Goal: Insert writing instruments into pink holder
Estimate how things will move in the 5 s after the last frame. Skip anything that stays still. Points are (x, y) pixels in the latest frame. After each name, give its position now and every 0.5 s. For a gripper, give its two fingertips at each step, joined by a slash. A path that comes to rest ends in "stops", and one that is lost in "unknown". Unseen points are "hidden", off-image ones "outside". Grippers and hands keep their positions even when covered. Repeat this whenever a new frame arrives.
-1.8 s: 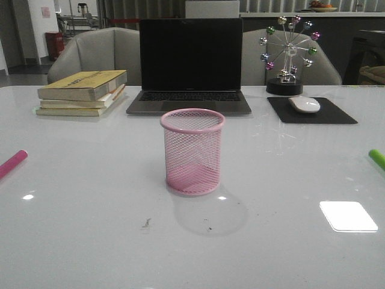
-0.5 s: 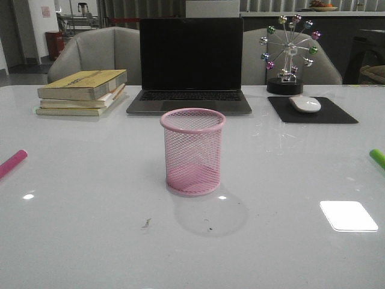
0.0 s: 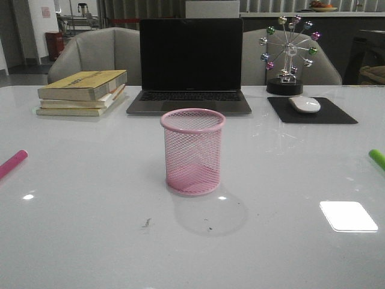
green marker pen: (380, 160) (380, 160) (380, 160) (380, 160) (380, 160) (380, 160) (381, 153) (327, 105) (223, 36) (191, 110) (189, 138)
robot's right gripper: outside outside outside outside (384, 151)/outside (362, 161)/outside (369, 160)/outside (346, 80)/(364, 80) outside (177, 77)/(194, 76) (174, 45)/(205, 45)

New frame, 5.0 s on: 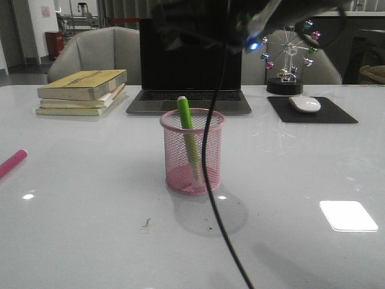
robot's left gripper: outside outside outside outside outside outside/(21, 153) outside/(32, 158) outside/(33, 157) outside/(32, 159) outside/(33, 161) outside/(24, 166)
robot's right gripper: (175, 41)/(206, 41) (303, 1)/(334, 2) outside stops

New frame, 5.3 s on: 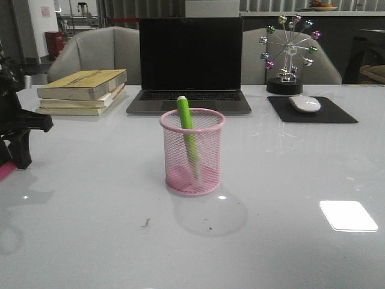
pink marker pen: (6, 170) (10, 128) (63, 55) (138, 42) (204, 70) (202, 111) (194, 139) stops
robot's left gripper: (3, 166)/(18, 166) (5, 143)/(18, 144) (44, 22)/(58, 22) outside (203, 55)/(216, 56) (200, 80)/(224, 83) (197, 47)/(223, 51) outside outside outside outside

